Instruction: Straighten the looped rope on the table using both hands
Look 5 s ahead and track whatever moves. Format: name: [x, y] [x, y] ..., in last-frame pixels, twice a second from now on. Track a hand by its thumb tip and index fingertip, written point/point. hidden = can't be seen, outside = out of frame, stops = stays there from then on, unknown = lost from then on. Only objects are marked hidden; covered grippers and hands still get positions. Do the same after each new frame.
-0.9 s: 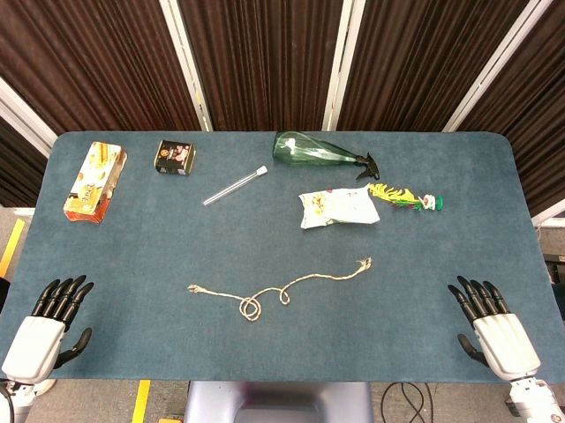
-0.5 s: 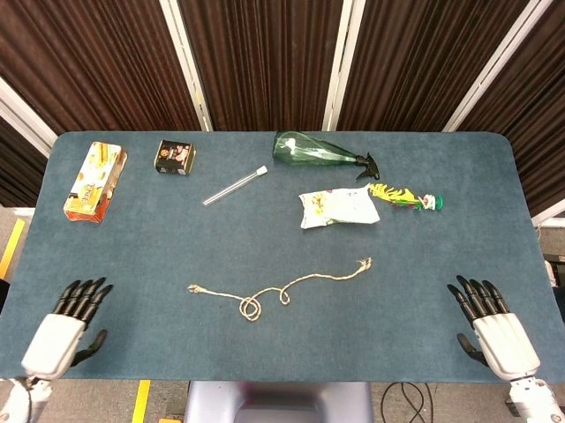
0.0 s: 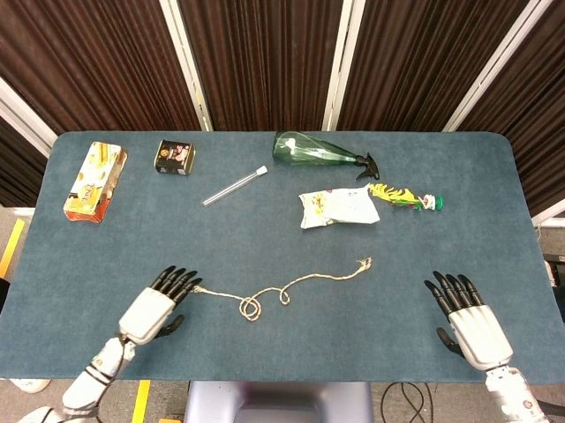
beige twisted rope: [278, 290] [278, 290] [278, 290] [278, 290] [277, 290] [275, 290] [274, 290] [274, 290] [273, 290] [273, 289] [285, 272]
left robot hand: [182, 316]/[201, 279] [212, 307]/[225, 286] [206, 291]/[211, 283] [202, 291]/[207, 283] [200, 292]/[205, 284] [192, 291]/[197, 283] [188, 290]/[192, 282] [187, 289]/[191, 282] [186, 289]/[190, 281] [179, 286]/[182, 278] [152, 281]/[155, 273]
right robot hand: [439, 329]/[425, 281] [435, 326]/[422, 279] [437, 324]/[423, 278] [436, 324]/[422, 278] [420, 318]/[401, 274] [384, 286]/[373, 264] [362, 266]/[357, 257] [361, 265]/[356, 255] [360, 264]/[355, 255] [373, 260]/[368, 251] [423, 258]/[418, 247]

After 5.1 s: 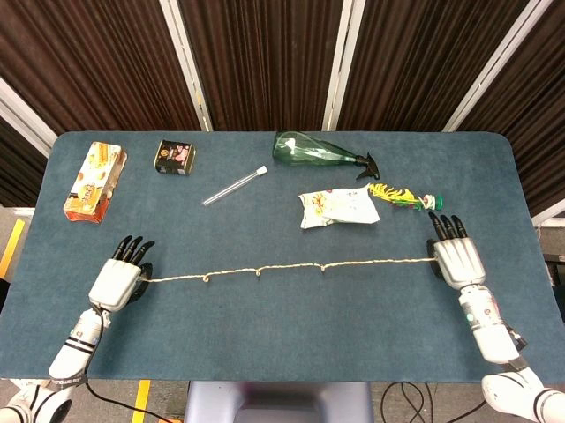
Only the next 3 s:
beige twisted rope: [288, 268] [298, 269] [303, 281] [305, 278] stops
left robot hand: [146, 279]/[149, 271] [136, 278]/[139, 270] [141, 281]/[145, 272] [145, 284]/[152, 265] [142, 288]/[154, 249] [118, 299]/[122, 255] [84, 323]/[81, 276]
right robot hand: [434, 257]/[430, 247] [461, 264]/[459, 254] [464, 273]/[462, 262] [463, 280]/[458, 258] [465, 290]/[456, 245] [474, 307]/[470, 250] [478, 321]/[484, 260]

